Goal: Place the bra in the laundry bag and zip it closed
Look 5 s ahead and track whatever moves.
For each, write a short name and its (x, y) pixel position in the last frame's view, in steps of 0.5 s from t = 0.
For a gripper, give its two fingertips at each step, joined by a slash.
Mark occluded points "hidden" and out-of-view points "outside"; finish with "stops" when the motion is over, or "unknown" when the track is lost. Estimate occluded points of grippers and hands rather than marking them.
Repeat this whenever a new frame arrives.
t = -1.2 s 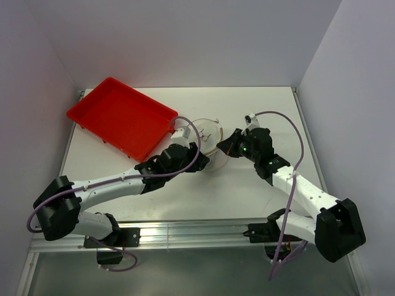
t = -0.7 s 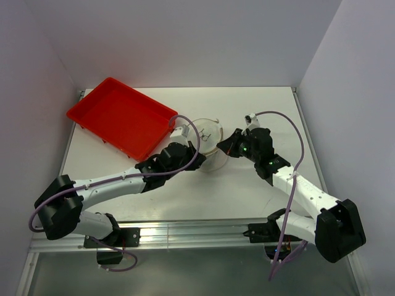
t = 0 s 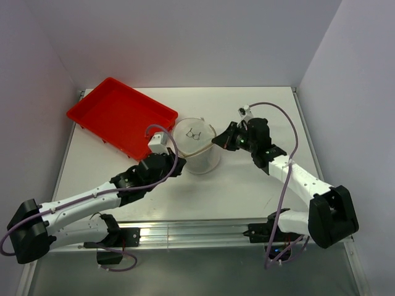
white mesh laundry bag: (196, 146) (202, 149) (203, 149) (201, 152) (198, 153) (198, 154) (199, 155) stops
robot's left gripper: (184, 160)/(184, 160) (202, 168)/(202, 168) (209, 168)/(209, 168) (206, 169)/(206, 169) (192, 169)/(192, 169) (205, 169)/(205, 169) (209, 169)/(209, 169) (203, 168)/(203, 168) (193, 167)/(193, 167) (205, 166)/(205, 166) (206, 169)/(206, 169)
robot's right gripper: (213, 140)/(213, 140) (215, 147)/(227, 149) (213, 158)/(221, 161) (217, 157)/(217, 157) (219, 145)/(219, 145) (219, 146)/(229, 148) (212, 160)/(217, 162) (217, 156)/(217, 156) (212, 143)/(219, 145) (210, 157)/(218, 159) (211, 159)/(211, 159)

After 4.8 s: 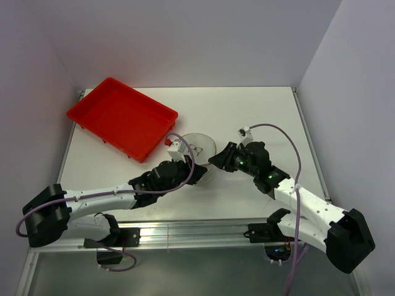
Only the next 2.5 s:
robot's left gripper: (206, 169)/(206, 169) (197, 168)/(197, 168) (185, 166)/(185, 166) (164, 154)/(181, 154) (150, 153)/(169, 153) (136, 153)/(154, 153)
robot's right gripper: (209, 159)/(212, 160) (214, 153)/(214, 153) (213, 151)/(213, 151) (217, 150)/(217, 150) (224, 142)/(241, 145) (248, 135)/(267, 141)

